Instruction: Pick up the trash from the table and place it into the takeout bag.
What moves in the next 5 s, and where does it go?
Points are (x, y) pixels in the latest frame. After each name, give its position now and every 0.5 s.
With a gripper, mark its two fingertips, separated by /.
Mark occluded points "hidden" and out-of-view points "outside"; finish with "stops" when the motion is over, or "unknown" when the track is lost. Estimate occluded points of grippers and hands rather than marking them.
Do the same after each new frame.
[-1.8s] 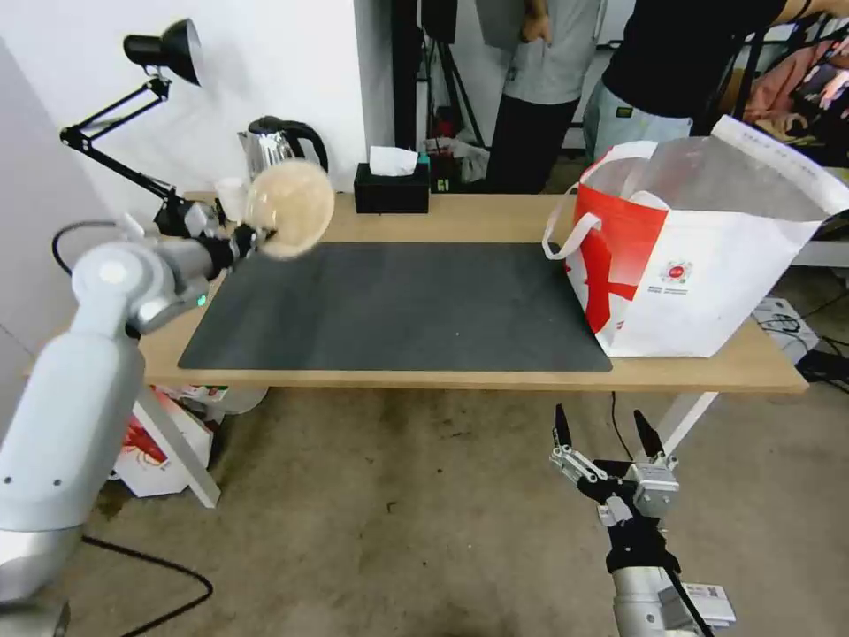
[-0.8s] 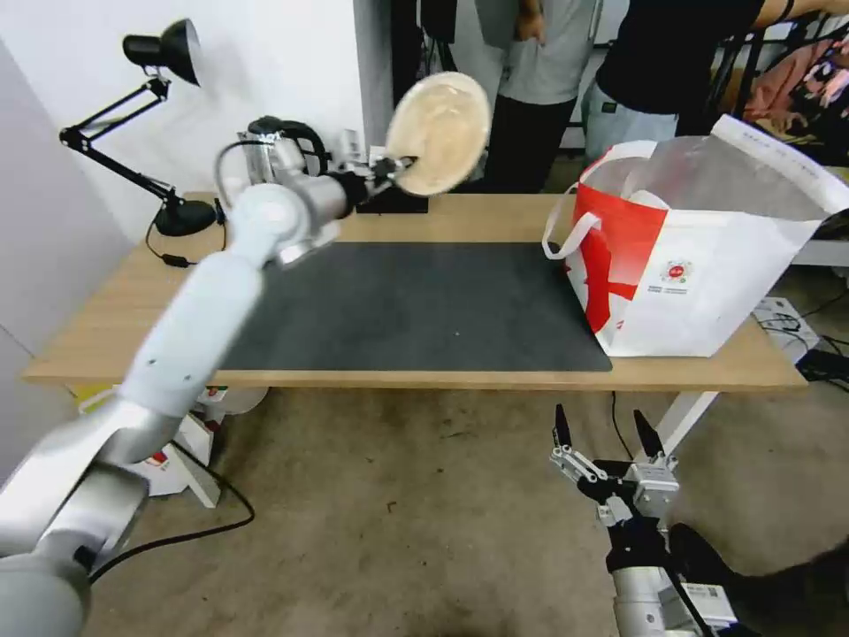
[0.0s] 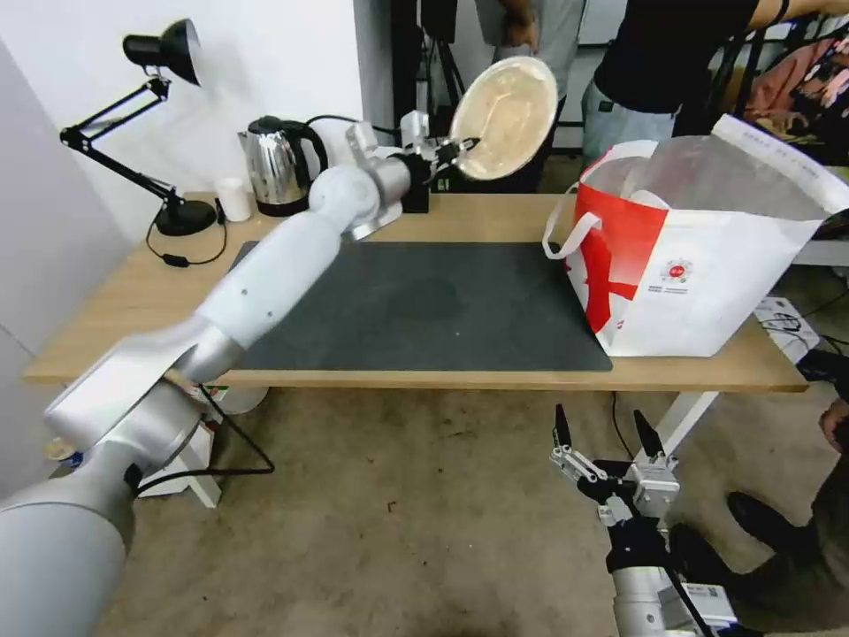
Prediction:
beige disposable bowl: (503, 118) (562, 86) (576, 91) (584, 104) (590, 117) (602, 113) (614, 110) (627, 111) (645, 117) (651, 135) (647, 146)
robot's left gripper: (481, 139)/(483, 138) (532, 111)/(534, 111) (582, 99)/(585, 98) (548, 128)/(551, 127) (551, 138)/(554, 137) (554, 138)/(556, 138) (577, 134)/(579, 133) (585, 126)/(587, 125) (606, 141)/(608, 140) (608, 158)/(610, 158) (600, 171)/(603, 171)

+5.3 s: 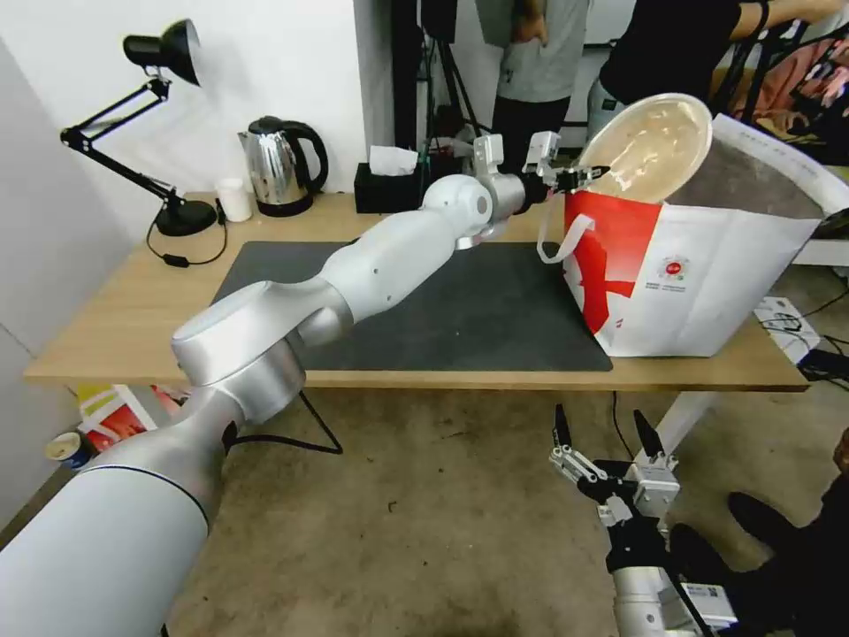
beige disposable bowl: (645, 153) (641, 163) (627, 174) (629, 174) (629, 175) (630, 178) (635, 182) (644, 182) (633, 168) stops
robot's left gripper: (598, 171)/(608, 170) (589, 164)/(628, 158) (589, 161)/(641, 152) (591, 162)/(643, 155) (596, 157)/(648, 148) (609, 128)/(665, 115) (608, 152)/(662, 145) (628, 169)/(683, 167) (594, 194)/(649, 197) (593, 179)/(649, 182) (600, 172)/(659, 176)

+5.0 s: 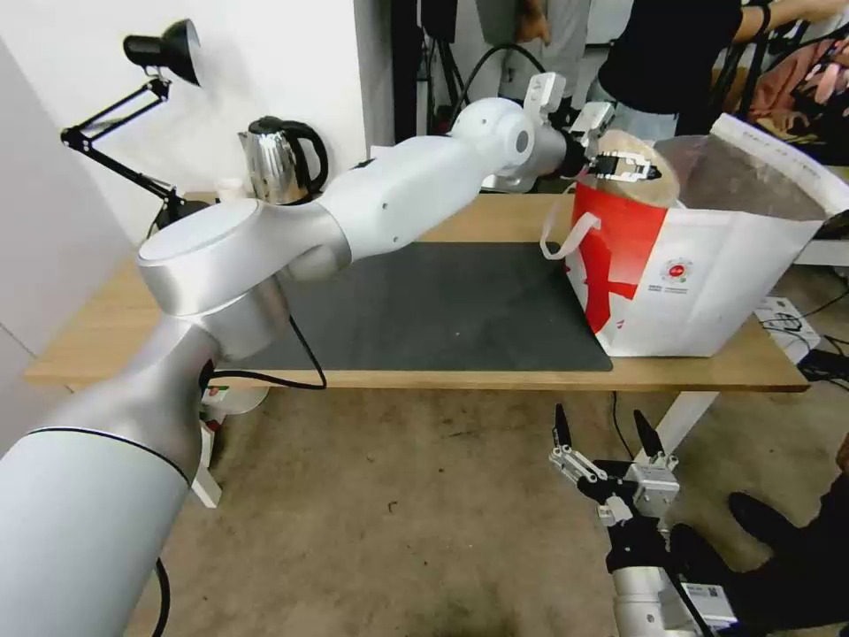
robot's left gripper: (600, 172)/(659, 176) (603, 157)/(664, 159) (594, 153)/(655, 157) (565, 159)/(623, 168) (557, 167)/(615, 176) (544, 153)/(601, 163) (519, 133)/(575, 143) (495, 56)/(557, 46) (348, 42)/(404, 41) (210, 122)/(283, 136) (128, 208)/(218, 219)

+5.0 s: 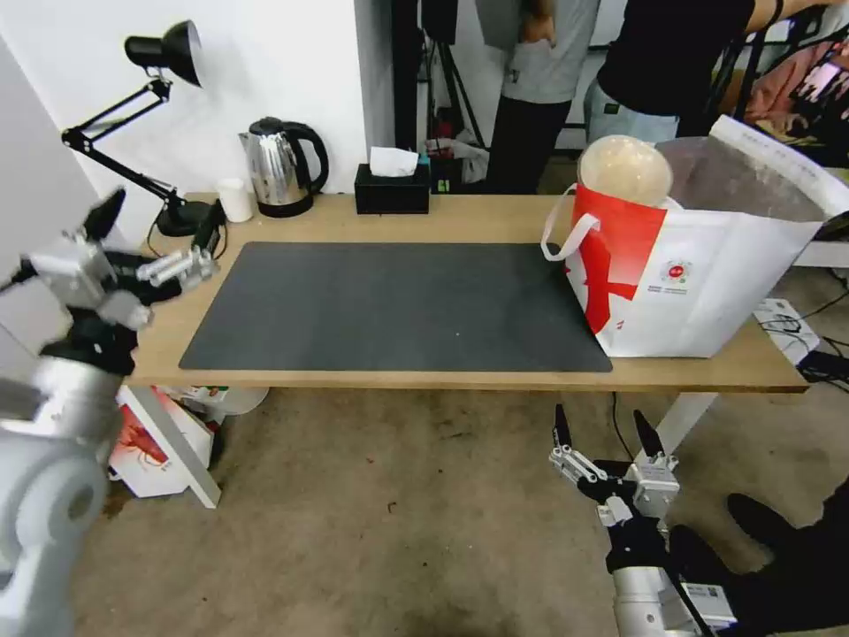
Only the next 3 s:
robot's left gripper: (128, 208)/(218, 219) (171, 296)/(252, 300) (224, 365)/(299, 366) (253, 420)/(321, 419) (256, 420)/(324, 420) (253, 408)/(321, 408) (249, 405)/(317, 405)

